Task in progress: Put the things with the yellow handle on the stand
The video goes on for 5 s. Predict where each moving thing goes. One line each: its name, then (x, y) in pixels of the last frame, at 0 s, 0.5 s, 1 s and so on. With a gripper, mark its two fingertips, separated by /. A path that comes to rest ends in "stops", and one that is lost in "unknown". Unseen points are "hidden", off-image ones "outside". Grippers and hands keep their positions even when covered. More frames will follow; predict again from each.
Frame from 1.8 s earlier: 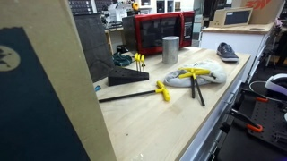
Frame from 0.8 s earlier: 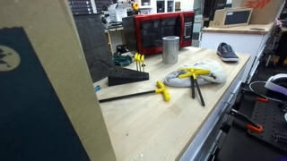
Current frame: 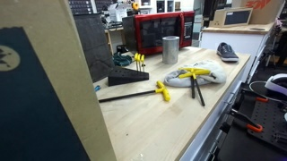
large yellow T-handle hex key: (196, 81) (196, 81) (196, 81) (196, 81) (196, 81) (196, 81) (196, 81) (196, 81) (196, 81) (196, 79) (195, 72)
gripper: (210, 21)/(206, 26) (210, 21)/(206, 26) (206, 28)/(203, 33) (200, 44)/(198, 50) (197, 53)/(196, 60) (196, 59)/(197, 67) (196, 59)/(197, 68) (200, 67)/(202, 77) (199, 74)/(200, 79) (198, 74)/(199, 76) (197, 65)/(198, 67)

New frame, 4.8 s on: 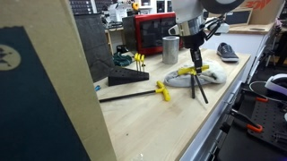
large yellow T-handle hex key: (196, 78) (194, 63) (190, 54) (180, 43) (171, 32) (161, 24) (150, 16) (130, 7) (123, 7) (115, 15) (107, 23)
gripper: (198, 70)/(199, 72) (196, 57)/(197, 59) (192, 47)/(192, 49) (181, 31)/(181, 34) (178, 29)/(178, 32) (171, 26)/(171, 29) (152, 7)/(152, 11) outside/(130, 0) outside/(127, 1) (118, 3)/(118, 8) (100, 6)/(102, 12)

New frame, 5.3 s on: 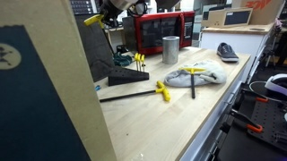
large yellow T-handle hex key: (103, 27) (106, 38) (107, 42) (107, 43) (104, 40) (104, 42) (104, 43) (105, 44) (106, 46) stops
gripper: (100, 16)/(102, 21) (102, 29)/(105, 33) (103, 32)/(105, 37) (105, 35)/(107, 39) (100, 30)/(103, 34) (99, 31)/(102, 36) (100, 32)/(103, 37) (100, 35)/(102, 39) (101, 36)/(104, 40) stops

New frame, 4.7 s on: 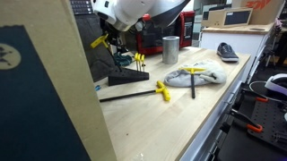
large yellow T-handle hex key: (107, 47) (106, 47) (107, 47) (107, 47) (106, 47) (106, 46) (109, 41) (111, 36) (114, 34) (116, 40) (116, 44)
gripper: (103, 37)/(105, 41) (102, 37)/(104, 41) (103, 38)/(105, 42) (103, 38)/(105, 42) (103, 38)/(105, 42) (101, 36)/(103, 40) (101, 33)/(103, 37) (111, 30)/(112, 35) (116, 20)/(116, 25) (117, 29)/(118, 34) (118, 34)/(119, 39)

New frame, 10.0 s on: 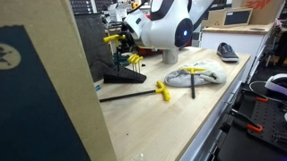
gripper: (119, 36)/(119, 41) (119, 32)/(120, 46) (119, 33)/(121, 52) (119, 31)/(121, 49) (120, 32)/(120, 50) (122, 33)/(120, 49) (123, 36)/(120, 51) (122, 35)/(118, 51) (114, 34)/(111, 51) (111, 32)/(109, 49) (116, 32)/(114, 49)

